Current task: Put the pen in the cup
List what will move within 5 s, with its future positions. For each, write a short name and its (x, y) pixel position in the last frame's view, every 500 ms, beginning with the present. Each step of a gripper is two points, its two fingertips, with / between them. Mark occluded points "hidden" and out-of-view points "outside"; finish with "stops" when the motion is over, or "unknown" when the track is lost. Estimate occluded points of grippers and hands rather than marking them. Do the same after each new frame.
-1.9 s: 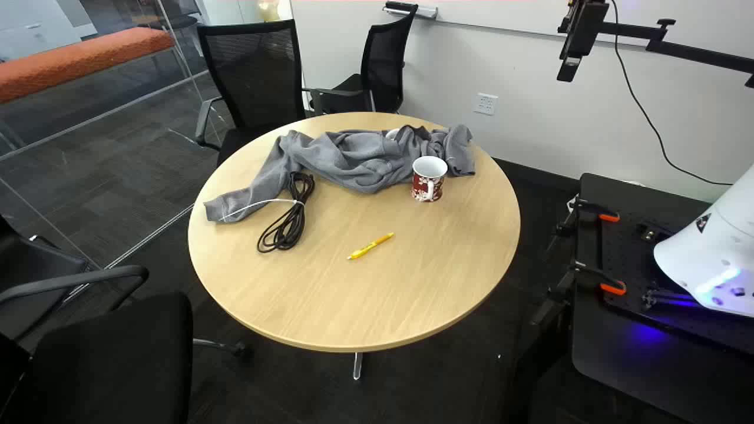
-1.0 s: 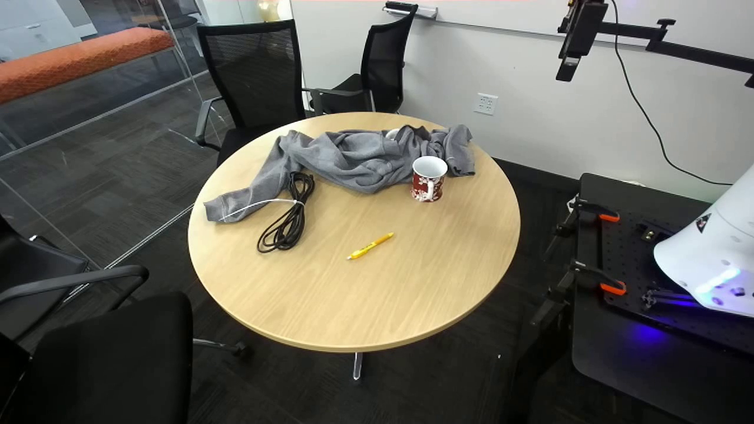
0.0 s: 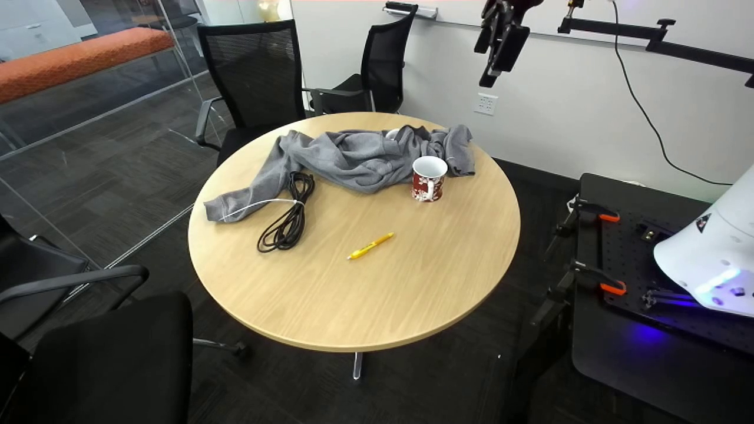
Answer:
gripper: (476, 52)/(483, 84) (431, 89)/(447, 120) (412, 146)/(435, 177) (409, 147)/(432, 178) (394, 163)/(417, 193) (378, 187)/(401, 215) (375, 203)/(399, 229) (372, 215)/(394, 239) (367, 220)/(387, 243) (363, 226)/(382, 248) (361, 231)/(378, 251)

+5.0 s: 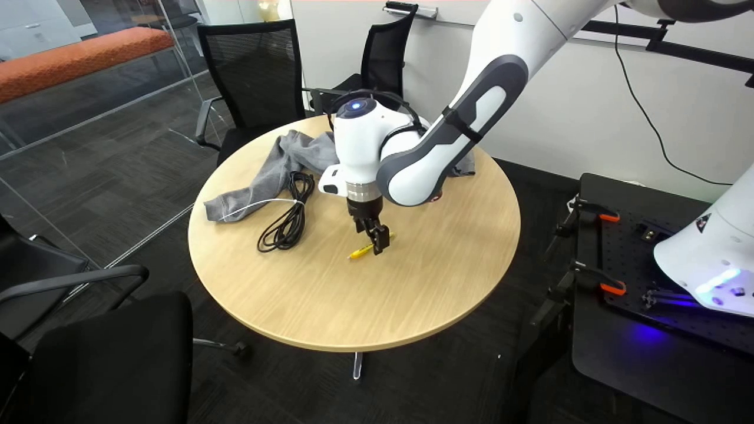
yellow pen: (371, 246) (371, 245) (370, 244) (352, 235) (351, 186) (368, 166) (380, 150) hidden (417, 133) (428, 132) (433, 135)
gripper: (361, 231)/(378, 251) (364, 239)/(371, 248) (366, 242)/(368, 245) (350, 234)/(352, 237) (348, 185)/(349, 189) (370, 154)/(370, 158) (375, 146)/(374, 150) (391, 136)/(389, 140) (417, 125)/(414, 128) (438, 121)/(434, 123) (442, 124)/(438, 126)

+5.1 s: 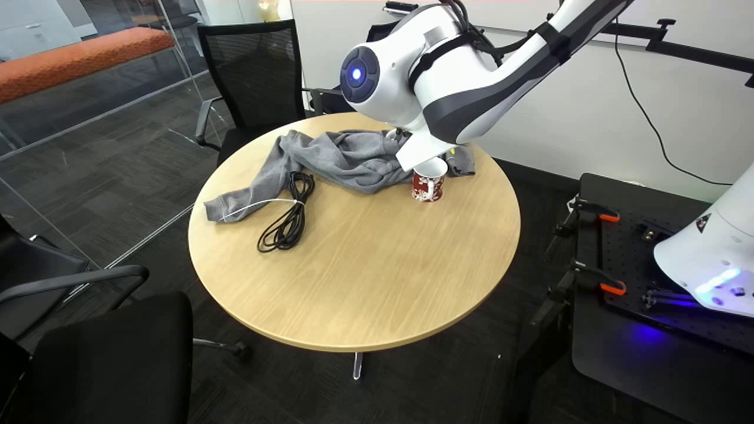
yellow pen: (434, 135) hidden hidden hidden hidden hidden hidden hidden (430, 173) stops
gripper: (443, 124)/(439, 126) (442, 127)/(438, 128) (441, 135)/(437, 136) (445, 138)/(441, 138) (441, 136)/(437, 136) (435, 138)/(431, 138) (433, 143)/(427, 143) (443, 135)/(420, 135) (451, 106)/(419, 104) (456, 91)/(422, 86) (456, 93)/(422, 89)

